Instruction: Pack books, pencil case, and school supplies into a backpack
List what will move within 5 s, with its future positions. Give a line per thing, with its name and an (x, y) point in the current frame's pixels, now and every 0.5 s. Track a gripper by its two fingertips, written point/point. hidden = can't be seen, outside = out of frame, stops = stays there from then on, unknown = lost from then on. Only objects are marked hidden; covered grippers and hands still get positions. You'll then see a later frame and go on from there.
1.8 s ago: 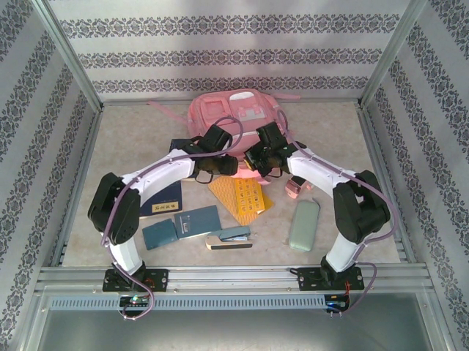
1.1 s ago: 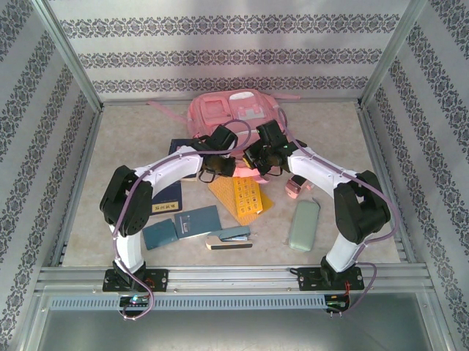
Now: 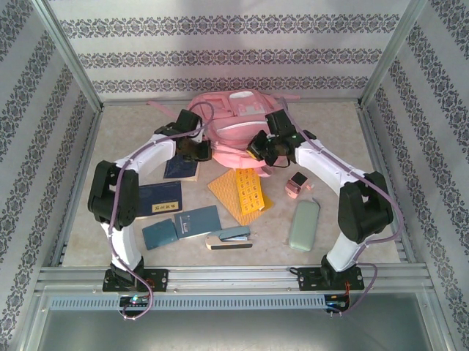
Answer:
pink backpack: (238, 129) (238, 126) (238, 125) (241, 130) (244, 133) (246, 134) (246, 134) (245, 135) (239, 125) (221, 101) (213, 108)
robot's left gripper: (211, 156)/(212, 156) (200, 146)/(206, 144) (180, 134)/(191, 130) (179, 155)/(190, 149) (177, 164)/(189, 159) (201, 159)/(217, 161) (243, 131)/(257, 137) (259, 142)/(264, 145) (260, 130)/(260, 130) (207, 63)/(207, 63) (196, 65)/(196, 65)
robot's right gripper: (251, 149)/(251, 149) (254, 146)/(255, 146) (252, 129)/(252, 129) (252, 115)/(253, 115) (255, 149)/(269, 152) (273, 136)/(291, 142) (282, 147)/(296, 158) (285, 157)/(298, 169) (281, 162)/(296, 171) (271, 146)/(287, 154) (259, 148)/(278, 156)

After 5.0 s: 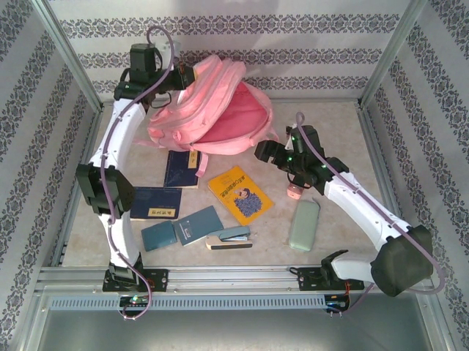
pink backpack: (213, 109) (210, 141) (210, 144) (213, 148) (208, 147) (211, 141) (213, 135) (215, 128) (214, 118) (197, 117) (194, 144)
robot's left gripper: (198, 72)/(198, 72) (211, 109)/(212, 109) (212, 113)/(220, 113) (226, 123)/(243, 131) (230, 136)/(246, 148) (233, 137)/(234, 138) (217, 102)/(218, 103) (218, 88)/(218, 88) (217, 76)/(218, 76) (190, 100)/(191, 100) (190, 139)/(191, 139)
robot's right gripper: (260, 147)/(279, 156) (275, 145)/(279, 148) (237, 134)/(237, 134) (228, 130)/(228, 130) (228, 129)/(228, 130) (228, 129)/(228, 129) (247, 117)/(255, 127) (248, 142)/(264, 153) (248, 133)/(264, 142) (228, 134)/(243, 140) (251, 148)/(275, 153)

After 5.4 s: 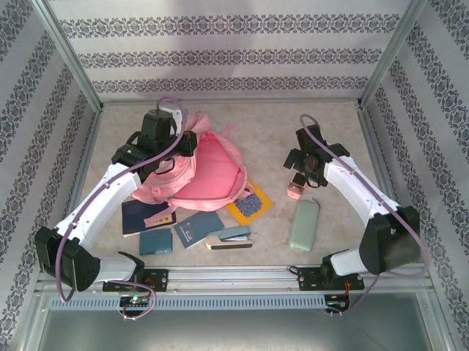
pink pencil sharpener: (297, 185) (297, 185) (291, 169) (232, 159) hidden hidden hidden hidden hidden hidden hidden
blue and beige stapler: (229, 238) (229, 238) (229, 238) (229, 238) (230, 239) (230, 240) (231, 241) (231, 241) (231, 241) (228, 242) (225, 204)
teal wallet: (155, 241) (155, 241) (155, 241) (155, 241) (157, 246) (158, 251) (159, 255) stops
navy book with yellow label: (149, 215) (149, 215) (149, 215) (149, 215) (150, 219) (150, 223) stops
robot's left gripper: (198, 138)/(199, 138) (198, 138)/(199, 138) (195, 134)/(195, 134) (193, 130)/(194, 130) (192, 125)/(193, 125) (187, 118)/(188, 117) (191, 124)/(192, 124) (191, 127)/(192, 127) stops
robot's right gripper: (294, 162)/(318, 174) (291, 179)/(307, 187) (288, 161)/(301, 168) (226, 155)/(238, 159) (170, 144)/(186, 153) (177, 146)/(199, 148) (231, 174)/(252, 160) (241, 243)/(241, 219) (247, 251)/(245, 237) (241, 247)/(240, 244) (242, 213)/(243, 209)

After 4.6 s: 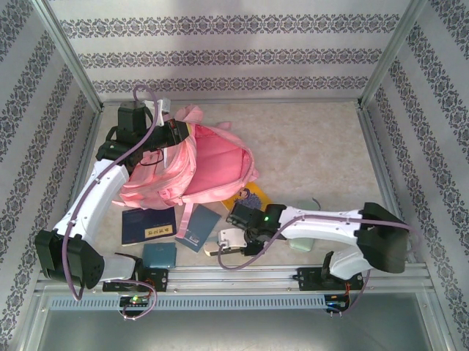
blue and beige stapler: (227, 243) (224, 195) hidden hidden hidden hidden hidden hidden hidden hidden hidden
pale green pencil case: (304, 225) (304, 225) (304, 225) (304, 225) (304, 225) (304, 225) (303, 225) (301, 225) (301, 227) (299, 227) (289, 218)
robot's left gripper: (192, 128)/(192, 128) (193, 129)/(193, 129) (196, 125)/(196, 125) (195, 122)/(195, 122) (195, 123)/(196, 123) (195, 123)/(196, 123) (193, 126)/(193, 125) (192, 126)/(193, 126) (192, 126)/(193, 126) (192, 126)/(193, 126) (194, 118)/(194, 118)
robot's right gripper: (242, 246)/(241, 244) (242, 199)/(242, 196) (218, 172)/(219, 169) (201, 168)/(205, 152) (220, 152)/(233, 139) (259, 152)/(280, 148) (305, 201)/(331, 211) (293, 208)/(318, 218) (291, 210)/(316, 220) (287, 216)/(313, 224) (290, 213)/(306, 219)

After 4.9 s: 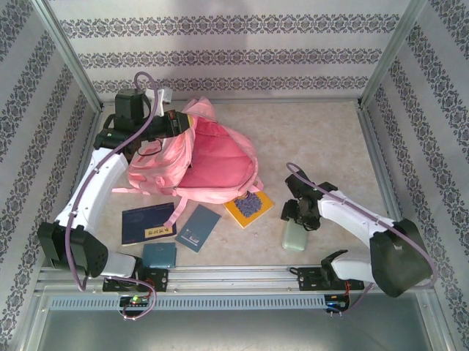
pale green pencil case: (297, 225) (258, 191) (220, 157) (208, 149) (202, 148) (200, 147) stops
teal wallet: (159, 255) (159, 255) (159, 255) (159, 255) (159, 255) (159, 255) (159, 255) (174, 250) (191, 244) (201, 242) (197, 242)
thin teal notebook: (198, 228) (198, 228) (198, 228) (198, 228) (198, 228) (198, 228) (198, 228) (207, 221) (219, 215) (230, 211) (231, 211)
yellow picture book: (241, 198) (241, 198) (241, 198) (241, 198) (241, 198) (241, 198) (241, 198) (246, 195) (253, 189) (259, 184) (259, 184)
robot's right gripper: (289, 215)/(306, 221) (280, 166)/(295, 172) (211, 135)/(224, 142) (188, 134)/(207, 147) (204, 126)/(227, 132) (206, 193)/(218, 178) (161, 250)/(165, 234) (165, 249)/(168, 233) (203, 234)/(211, 217) (203, 252)/(206, 228) (202, 252)/(203, 233)

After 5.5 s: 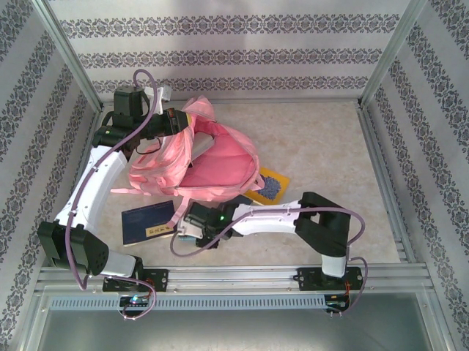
pink backpack: (194, 154) (194, 154) (194, 154) (194, 153) (193, 153) (192, 152) (191, 151) (188, 150) (178, 148) (172, 146) (171, 146)
pale green pencil case: (199, 146) (199, 146) (198, 147) (197, 148) (196, 147) (195, 146) (192, 144) (190, 143) hidden hidden hidden
teal wallet: (193, 234) (206, 205) (201, 170) (196, 141) (196, 136) (196, 133) (193, 127) (191, 125) hidden hidden hidden
robot's left gripper: (192, 118)/(192, 118) (191, 118)/(192, 118) (191, 118)/(191, 118) (192, 119)/(192, 119) (191, 119)/(192, 119) (188, 117)/(189, 117) (184, 115)/(185, 114) (184, 115)/(184, 115) (186, 118)/(186, 118) (177, 112)/(178, 112) (180, 128)/(184, 126)
robot's right gripper: (200, 239)/(202, 231) (210, 214)/(214, 208) (215, 162)/(219, 161) (193, 134)/(195, 139) (187, 124)/(196, 139) (192, 127)/(208, 141) (200, 138)/(225, 139) (247, 157)/(266, 156) (231, 200)/(245, 194) (225, 195)/(241, 187) (230, 197)/(247, 191)

